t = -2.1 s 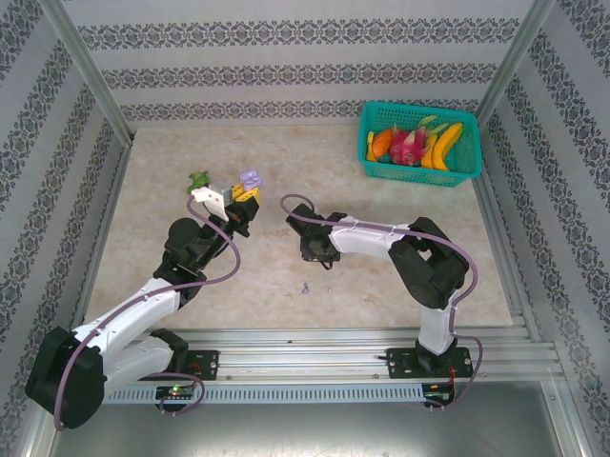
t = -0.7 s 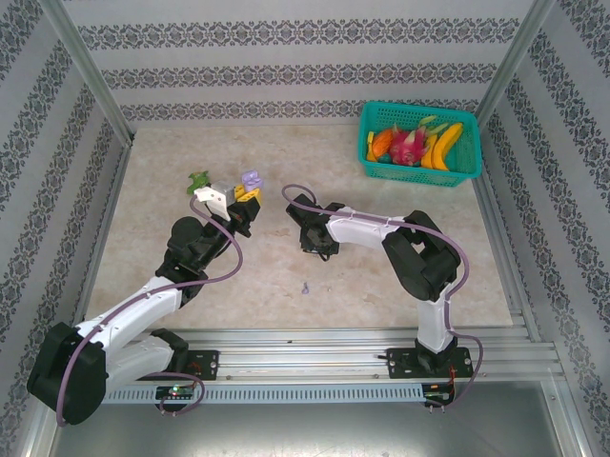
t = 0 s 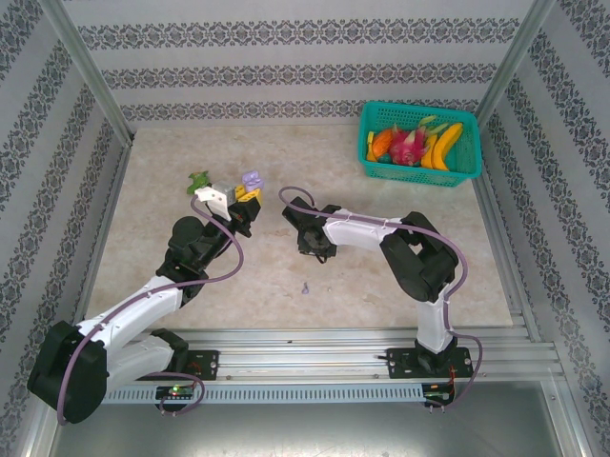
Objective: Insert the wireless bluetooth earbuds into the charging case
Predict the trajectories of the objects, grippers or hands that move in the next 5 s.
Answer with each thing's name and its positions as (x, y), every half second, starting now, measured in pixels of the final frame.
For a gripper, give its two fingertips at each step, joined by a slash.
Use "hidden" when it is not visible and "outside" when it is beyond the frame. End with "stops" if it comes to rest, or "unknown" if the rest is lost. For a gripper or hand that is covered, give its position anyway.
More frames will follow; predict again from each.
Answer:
purple charging case: (253, 182) (253, 182) (253, 182) (253, 184) (253, 184) (252, 184) (252, 184) (252, 184) (252, 183) (252, 183) (270, 189)
robot's right gripper: (310, 248)/(321, 250) (315, 248)/(319, 249) (315, 245)/(317, 246) (314, 249)/(316, 248) (310, 252)/(322, 251) (313, 249)/(326, 250) (312, 252)/(324, 253) (313, 254)/(322, 254) (315, 254)/(319, 254) (317, 251)/(320, 251) (318, 217)/(322, 217)

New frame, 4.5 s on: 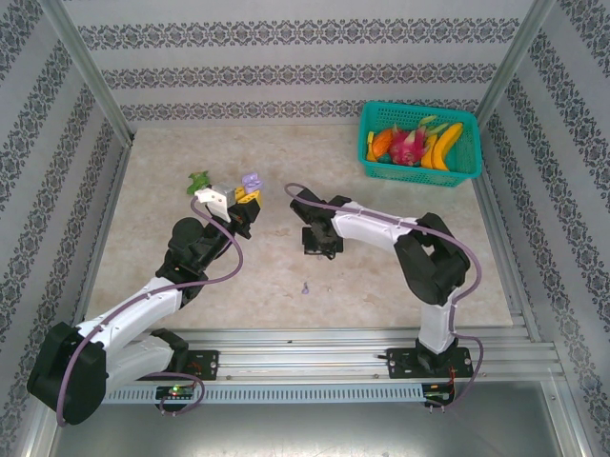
purple charging case: (252, 183) (270, 189) (289, 194) (305, 197) (309, 184) (310, 177) (310, 175) (310, 176) (309, 176) (308, 177) (306, 181)
robot's left gripper: (253, 190)/(258, 192) (255, 192)/(260, 194) (281, 204)/(284, 208) (305, 204)/(307, 209) (308, 190)/(311, 196) (309, 181)/(313, 187) (310, 180)/(313, 186) (310, 181)/(313, 187) (309, 182)/(312, 187) (308, 181)/(311, 187) (306, 186)/(309, 191)
robot's right gripper: (317, 251)/(320, 251) (318, 218)/(322, 218) (329, 180)/(334, 181) (321, 170)/(325, 171) (318, 170)/(322, 170) (317, 171)/(321, 171) (315, 170)/(319, 170) (312, 172)/(316, 172) (308, 175)/(311, 174) (300, 177)/(309, 175) (298, 171)/(316, 170)

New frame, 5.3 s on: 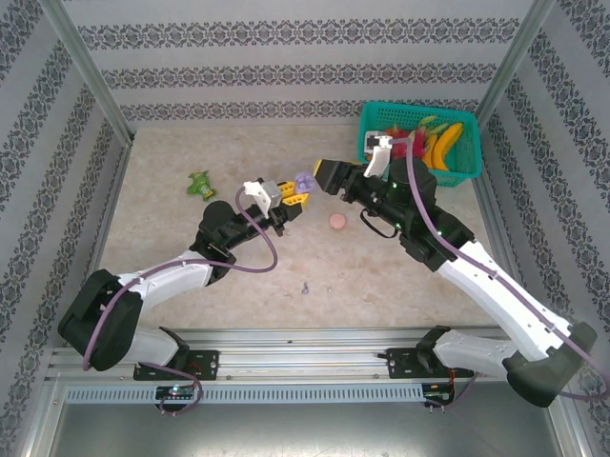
purple charging case: (304, 184) (281, 181) (266, 179) (263, 179) (259, 178) (256, 177) stops
purple earbud: (301, 182) (278, 179) (262, 178) (259, 178) (256, 177) (253, 176) stops
robot's left gripper: (303, 188)/(307, 193) (280, 183)/(284, 188) (264, 185)/(269, 189) (263, 186)/(268, 190) (261, 184)/(266, 188) (257, 183)/(262, 187) stops
robot's right gripper: (317, 163)/(335, 165) (323, 252)/(343, 257) (303, 290)/(322, 291) (286, 290)/(303, 291) (275, 279)/(290, 278) (283, 286)/(296, 275) (285, 287)/(294, 279) (294, 279)/(299, 276) (297, 281)/(307, 276) (297, 283)/(307, 277) (298, 287)/(308, 280)

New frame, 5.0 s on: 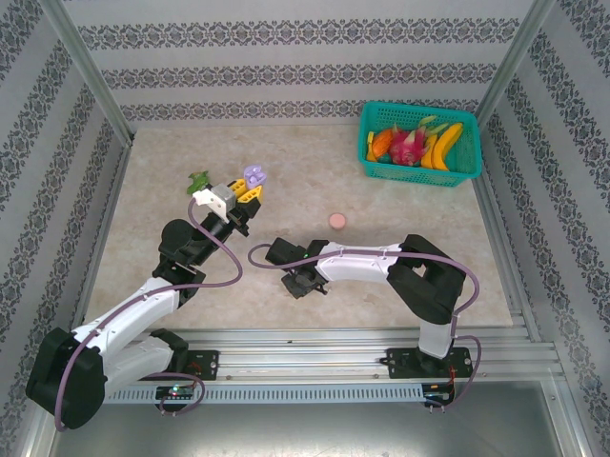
purple charging case: (254, 176) (254, 176) (255, 176) (255, 177) (255, 177) (255, 177) (255, 177) (255, 177) (260, 180) (276, 189) (294, 188)
purple earbud: (251, 175) (251, 175) (251, 175) (251, 176) (252, 176) (252, 176) (252, 176) (252, 176) (256, 179) (273, 188) (291, 188)
robot's left gripper: (254, 182)/(259, 186) (254, 182)/(259, 186) (254, 182)/(259, 186) (255, 182)/(260, 186) (255, 183)/(260, 186) (255, 183)/(260, 186) (255, 183)/(260, 186) (255, 183)/(260, 186) (259, 186)/(264, 190) (276, 195)/(280, 200) (298, 194)/(301, 200)
robot's right gripper: (298, 287)/(308, 280) (300, 285)/(309, 279) (300, 284)/(308, 279) (300, 283)/(308, 277) (300, 282)/(307, 276) (301, 281)/(308, 278) (302, 278)/(306, 276) (307, 275)/(311, 273) (313, 237)/(318, 236) (332, 185)/(337, 183) (320, 177)/(325, 175)

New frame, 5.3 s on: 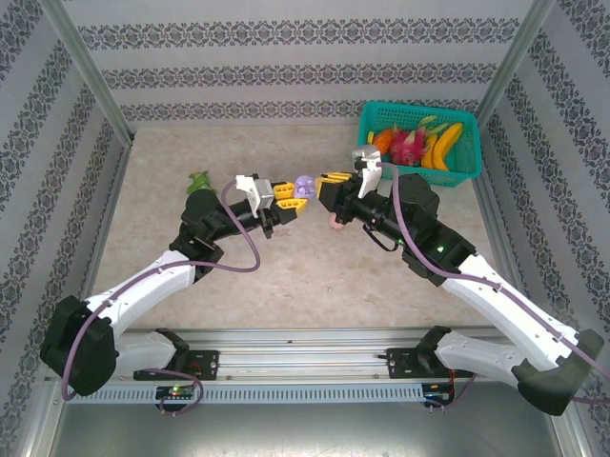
purple charging case: (304, 188) (305, 187) (304, 187) (304, 186) (304, 185) (305, 185) (307, 191) (310, 198) (312, 204) (306, 211) (303, 224)
robot's left gripper: (304, 193)/(306, 199) (305, 192)/(307, 198) (305, 192)/(307, 198) (304, 191)/(307, 197) (304, 191)/(307, 197) (305, 188)/(307, 194) (305, 197)/(308, 203) (308, 201)/(310, 206) (311, 201)/(314, 205) (304, 218)/(308, 218) (298, 229)/(306, 229)
robot's right gripper: (318, 181)/(322, 179) (316, 180)/(321, 178) (313, 180)/(317, 178) (311, 181)/(315, 179) (306, 186)/(312, 182) (307, 180)/(323, 174) (327, 146)/(342, 146) (303, 176)/(309, 177) (332, 191)/(346, 194) (351, 217)/(365, 222) (353, 216)/(369, 221)

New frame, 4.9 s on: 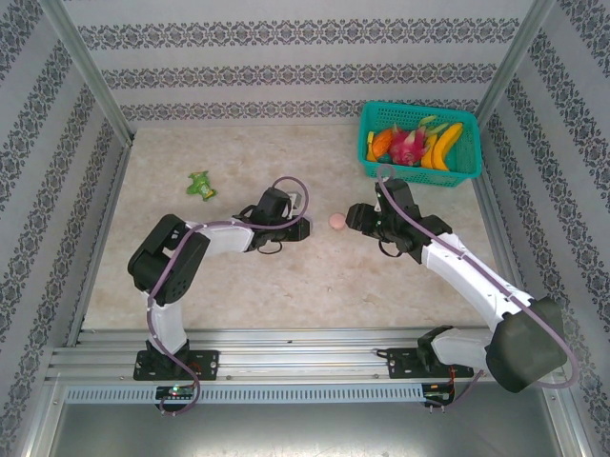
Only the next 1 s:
robot's left gripper: (303, 229)/(307, 229) (257, 217)/(285, 212) (183, 216)/(218, 216)
robot's right gripper: (352, 216)/(367, 222) (364, 208)/(394, 221) (404, 221)/(439, 229)

